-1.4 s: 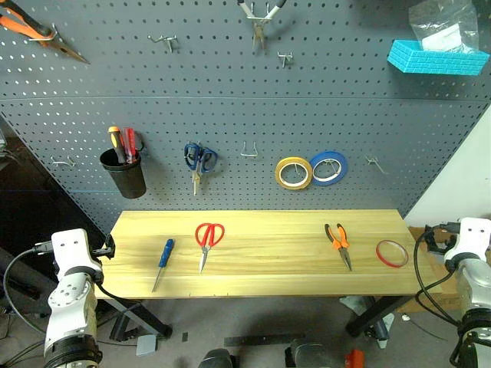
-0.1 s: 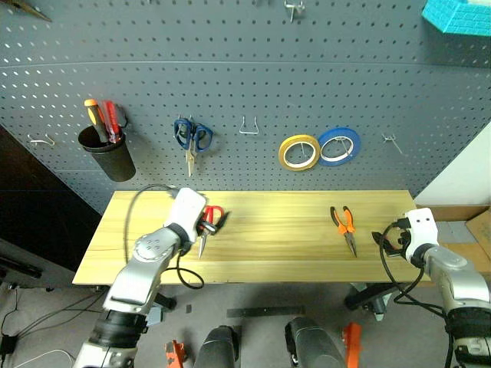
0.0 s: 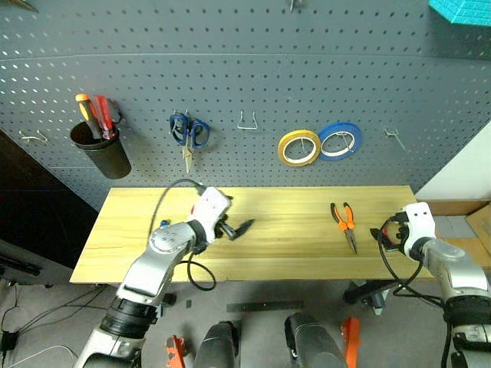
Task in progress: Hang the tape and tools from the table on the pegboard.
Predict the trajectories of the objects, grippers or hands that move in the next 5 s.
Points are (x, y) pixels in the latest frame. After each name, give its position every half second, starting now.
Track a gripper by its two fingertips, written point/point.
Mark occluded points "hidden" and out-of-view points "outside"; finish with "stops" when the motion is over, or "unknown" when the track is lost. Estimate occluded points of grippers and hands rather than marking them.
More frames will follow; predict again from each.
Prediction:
red tape roll: (401, 235) (401, 231) (401, 227) (403, 211) (409, 176) (414, 141) (409, 142) (404, 139) stops
orange and black pliers: (346, 225) (347, 222) (348, 218) (348, 216) (347, 214) (347, 212) (346, 211) (344, 210) (336, 201) (302, 159) (268, 118)
red-handled scissors: (206, 223) (204, 219) (202, 215) (200, 213) stops
blue screwdriver: (160, 244) (157, 240) (154, 236) (153, 235) (150, 236) stops
left gripper: (232, 198)/(255, 219) (260, 204)/(275, 233) (288, 211)/(294, 247) (300, 208)/(303, 247) (301, 194)/(306, 233) (303, 181)/(309, 220) (292, 185)/(296, 223) (278, 191)/(281, 226) (262, 192)/(266, 226) (221, 182)/(235, 212) (181, 171)/(203, 198)
right gripper: (371, 229)/(402, 220) (375, 230)/(402, 222) (379, 231)/(401, 223) (383, 218)/(400, 212) (390, 186)/(403, 182) (397, 153)/(407, 151) (374, 175)/(388, 172) (348, 196)/(367, 194) (327, 201)/(344, 199) (296, 166)/(311, 163) (265, 132)/(278, 128)

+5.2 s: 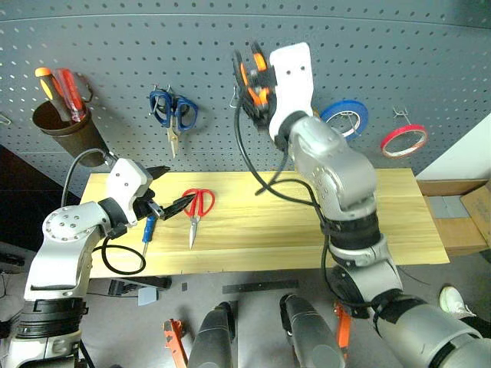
orange and black pliers: (257, 87) (252, 84) (248, 81) (250, 93) (249, 97) stops
red-handled scissors: (196, 213) (199, 214) (201, 214) (200, 214) (200, 214) (201, 214) (198, 215) (195, 215) (183, 164) (176, 130) (178, 126)
left gripper: (171, 168)/(196, 194) (181, 161)/(206, 188) (191, 154)/(216, 182) (191, 176)/(217, 198) (180, 211)/(210, 224) (177, 224)/(204, 231) (182, 224)/(199, 228) (186, 224)/(195, 225) (173, 176)/(185, 183) (163, 146)/(179, 156) (149, 160)/(171, 168)
right gripper: (252, 104)/(265, 100) (249, 103)/(261, 99) (245, 102)/(256, 98) (235, 135)/(260, 123) (228, 182)/(253, 161) (224, 198)/(246, 174) (230, 207)/(248, 177) (236, 216)/(250, 180) (251, 212)/(260, 172) (252, 181)/(265, 137) (243, 190)/(258, 150)

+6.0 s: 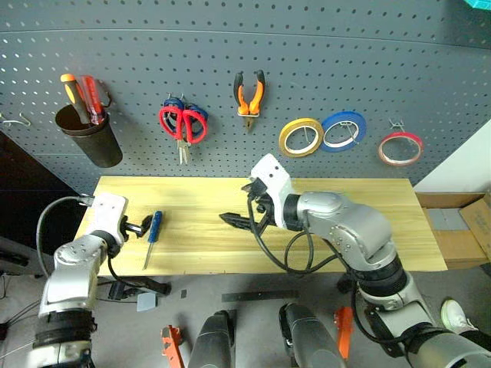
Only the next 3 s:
red-handled scissors: (183, 130) (178, 127) (173, 125) (177, 125) (181, 126) (182, 128) (184, 129)
blue screwdriver: (153, 237) (150, 235) (147, 228) (131, 175) (92, 86) (70, 75) (81, 123)
left gripper: (117, 212)/(152, 215) (131, 222)/(166, 225) (144, 219)/(155, 220) (125, 166)/(139, 168) (80, 77)/(99, 81) (49, 55)/(75, 56) (16, 64)/(70, 64)
right gripper: (219, 215)/(242, 189) (205, 215)/(229, 186) (204, 203)/(228, 172) (206, 189)/(228, 153) (202, 167)/(222, 123) (196, 148)/(219, 106) (196, 147)/(219, 105)

